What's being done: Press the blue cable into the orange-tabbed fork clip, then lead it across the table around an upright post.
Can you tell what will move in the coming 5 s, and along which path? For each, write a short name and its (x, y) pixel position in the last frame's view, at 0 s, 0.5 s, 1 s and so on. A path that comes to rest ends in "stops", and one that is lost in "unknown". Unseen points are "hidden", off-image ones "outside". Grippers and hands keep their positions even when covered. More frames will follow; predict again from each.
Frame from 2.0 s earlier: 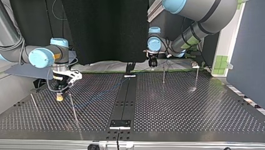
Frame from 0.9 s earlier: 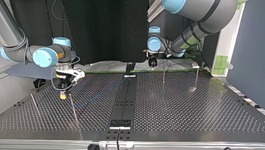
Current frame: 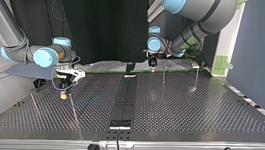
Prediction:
blue cable: (122, 82) (122, 82) (122, 83) (122, 86) (122, 87) (122, 87) (121, 88) (119, 91) (118, 93) (116, 94) (116, 94)
robot's left gripper: (153, 70) (152, 70) (149, 71) (147, 75) (143, 79) (137, 82) (129, 88) (122, 95) (115, 102) (108, 110) (103, 111)
robot's right gripper: (66, 94) (66, 94) (65, 94) (66, 94) (66, 94) (66, 94) (66, 93) (63, 93) (61, 91) (57, 91) (56, 91)

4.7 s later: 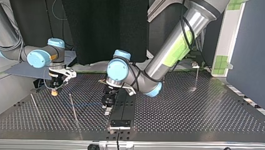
robot's left gripper: (106, 111) (100, 111) (99, 110) (97, 111) (99, 107) (102, 105) (104, 105) stops
robot's right gripper: (56, 91) (55, 91) (57, 89) (57, 89) (59, 89) (61, 85) (62, 83) (66, 78) (65, 78) (65, 77) (68, 74)

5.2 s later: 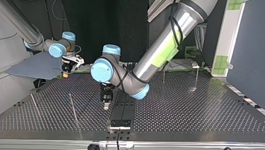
blue cable: (113, 94) (112, 95) (111, 95) (111, 96) (111, 96) (111, 96) (109, 95) (108, 92) (106, 89) (106, 88) (105, 87)
robot's left gripper: (106, 105) (106, 105) (107, 106) (108, 107) (109, 107) (109, 106) (109, 105) (106, 98) (105, 90) (107, 86) (101, 88)
robot's right gripper: (67, 74) (68, 70) (70, 66) (69, 66) stops

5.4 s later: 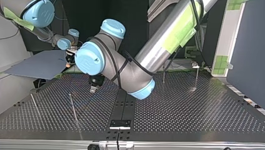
robot's left gripper: (94, 87) (88, 91) (91, 93) (92, 93) (94, 93) (98, 97) (100, 97) (103, 94) (106, 88) (109, 81) (113, 75)

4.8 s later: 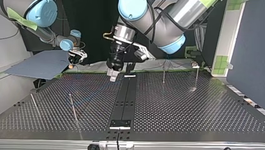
robot's left gripper: (111, 78) (115, 71) (120, 64) (124, 58) (129, 52) (135, 45) (145, 38) (147, 33) stops

